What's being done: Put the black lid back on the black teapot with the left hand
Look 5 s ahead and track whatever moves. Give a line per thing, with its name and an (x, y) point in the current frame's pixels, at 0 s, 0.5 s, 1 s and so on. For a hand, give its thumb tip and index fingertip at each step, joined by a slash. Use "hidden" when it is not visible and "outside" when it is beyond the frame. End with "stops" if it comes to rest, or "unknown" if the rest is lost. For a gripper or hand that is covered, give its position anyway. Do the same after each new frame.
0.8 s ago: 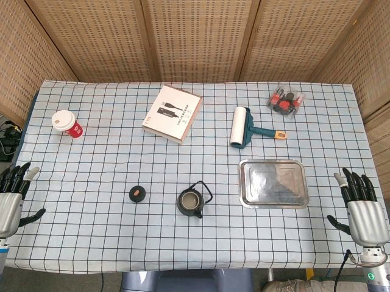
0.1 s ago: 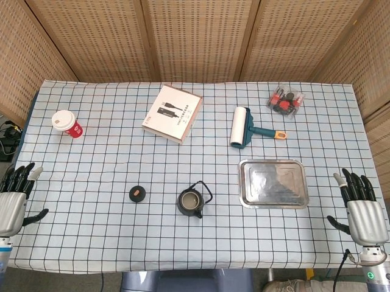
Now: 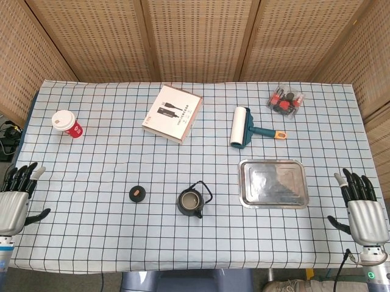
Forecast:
black teapot lid: (137, 194) (137, 194) (137, 194) (137, 194) (137, 194) (137, 194) (142, 194) (161, 194) (185, 199) (190, 200) (192, 200)
left robot hand: (50, 209)/(44, 168) (80, 205)/(85, 174) (109, 204)/(120, 178) (127, 204)/(139, 180) (133, 202)/(143, 182) (136, 199)/(144, 184) (140, 199)/(148, 184) (158, 200)/(169, 185) (182, 202)/(194, 188) (188, 203)/(200, 187) (189, 203)/(201, 188)
right robot hand: (328, 217)/(335, 174) (329, 216)/(337, 173) (330, 216)/(339, 172) (331, 215)/(341, 172) (332, 215)/(342, 171) (332, 215)/(343, 171) (333, 215)/(344, 171) (337, 214)/(350, 170) (344, 211)/(360, 168) (346, 211)/(362, 168) (346, 211)/(363, 167)

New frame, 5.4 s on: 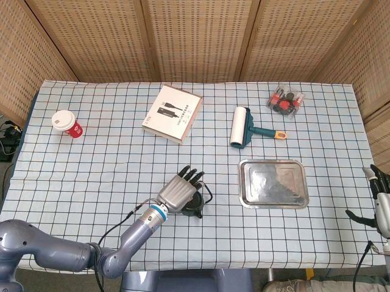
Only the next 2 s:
left robot hand: (186, 204)/(200, 186) (179, 205)/(196, 188) (175, 206)/(193, 191) stops

